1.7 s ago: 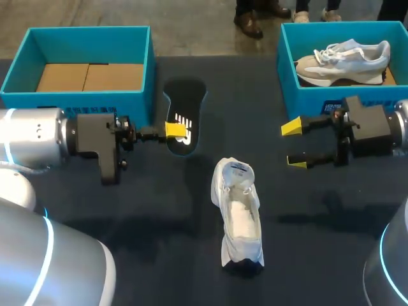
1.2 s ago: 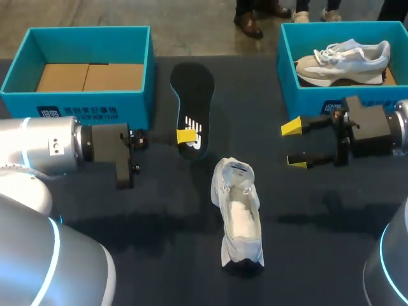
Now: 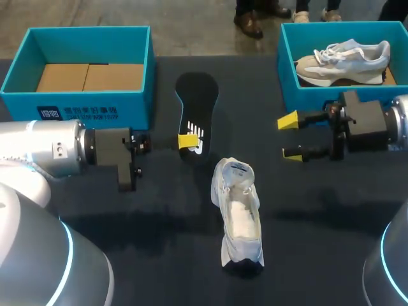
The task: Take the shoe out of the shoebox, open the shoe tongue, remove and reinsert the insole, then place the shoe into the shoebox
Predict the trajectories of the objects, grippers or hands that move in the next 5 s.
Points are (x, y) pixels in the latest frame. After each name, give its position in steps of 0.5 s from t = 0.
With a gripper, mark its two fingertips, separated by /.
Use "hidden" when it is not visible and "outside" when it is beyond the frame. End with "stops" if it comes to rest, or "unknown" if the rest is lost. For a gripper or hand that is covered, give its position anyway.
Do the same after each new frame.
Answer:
black insole with white logo: (197, 117) (199, 118) (200, 120) (203, 122) (208, 124) (213, 126) (214, 125) (214, 124) (214, 125) (216, 132) (215, 137)
robot's left gripper: (196, 141)/(196, 141) (196, 140)/(196, 140) (196, 141)/(196, 141) (205, 148)/(205, 148) (214, 151)/(214, 151) (216, 151)/(216, 150) (218, 152)/(217, 151) (218, 151)/(218, 151) (213, 151)/(209, 148) (186, 140)/(174, 144) (168, 124)/(152, 135)
robot's right gripper: (278, 127)/(283, 152) (259, 108)/(264, 131) (252, 104)/(257, 127) (235, 101)/(240, 125) (223, 100)/(228, 126) (222, 108)/(224, 120) (217, 111)/(218, 120) (215, 115)/(215, 117) (216, 121)/(216, 122) (217, 129)/(217, 130) (215, 135)/(216, 136)

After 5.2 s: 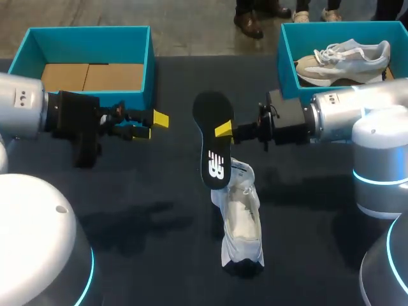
robot's left gripper: (166, 123)/(150, 134) (167, 111)/(144, 122) (180, 86)/(149, 98) (201, 71)/(166, 86) (218, 65)/(179, 77) (223, 64)/(182, 73) (224, 59)/(184, 70) (202, 75)/(167, 93) (180, 84)/(155, 108) (171, 88)/(157, 116) (171, 104)/(165, 131)

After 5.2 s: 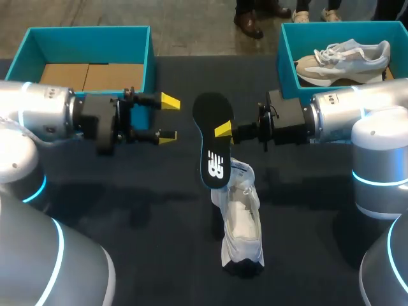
black insole with white logo: (214, 138) (210, 144) (207, 147) (207, 148) (207, 147) (207, 144) (202, 148) (195, 153) (186, 164) (182, 188) (183, 213)
robot's left gripper: (179, 107)/(175, 135) (188, 115)/(190, 141) (194, 119)/(196, 138) (197, 124)/(199, 136) (204, 125)/(205, 134) (211, 128)/(211, 129) (211, 129)/(211, 130) (204, 135)/(204, 137) (191, 143)/(191, 145) (193, 171)/(193, 173) (196, 202)/(196, 204)
robot's right gripper: (215, 135)/(215, 136) (211, 139)/(212, 140) (207, 144)/(208, 145) (207, 144)/(207, 145) (207, 144)/(207, 145) (207, 144)/(207, 145) (207, 141)/(209, 151) (222, 137)/(231, 162) (243, 138)/(254, 164) (261, 153)/(275, 176) (274, 164)/(292, 186)

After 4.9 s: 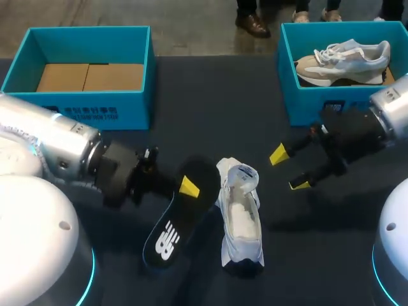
black insole with white logo: (183, 211) (182, 219) (185, 234) (187, 237) (192, 249) (193, 254) (201, 252) (212, 249) (218, 245) (223, 242) (228, 239)
robot's left gripper: (197, 195)/(196, 197) (196, 202)/(195, 204) (203, 222)/(202, 224) (204, 224)/(203, 226) (209, 235)/(208, 238) (211, 240)/(210, 243) (216, 240)/(215, 243) (225, 237)/(224, 239) (232, 231)/(231, 233) (234, 231)/(234, 233) (241, 227)/(241, 229)
robot's right gripper: (272, 164)/(289, 185) (276, 166)/(294, 188) (288, 192)/(305, 196) (290, 195)/(304, 193) (294, 211)/(303, 194) (298, 222)/(303, 200) (293, 230)/(297, 200) (299, 239)/(302, 206) (300, 245)/(302, 211) stops

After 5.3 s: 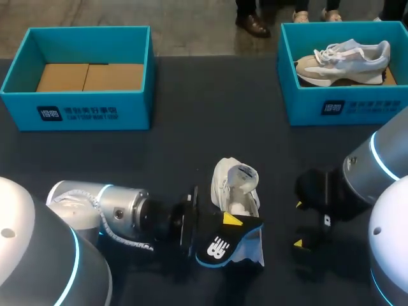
black insole with white logo: (229, 237) (230, 236) (230, 237) (229, 237) (229, 237) (229, 236) (228, 235) (231, 233) (234, 231) (236, 229) (239, 227)
robot's right gripper: (299, 245)/(301, 211) (292, 249)/(293, 214) (281, 251)/(283, 216) (275, 250)/(278, 216) stops

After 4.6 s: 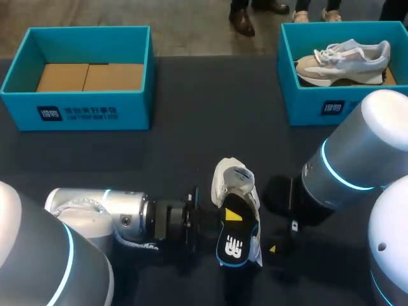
black insole with white logo: (237, 228) (239, 227) (240, 228) (239, 232) (240, 234) (242, 231) (243, 231) (244, 226) (243, 222) (242, 218) (243, 217)
robot's left gripper: (241, 221)/(241, 223) (242, 220)/(241, 222) (242, 220)/(242, 222) (239, 218)/(239, 226) (240, 219)/(239, 231) (244, 222)/(243, 232) (246, 223)/(245, 231) (249, 225)/(249, 227) (247, 225)/(247, 228) (244, 222)/(244, 224) (247, 218)/(247, 220)

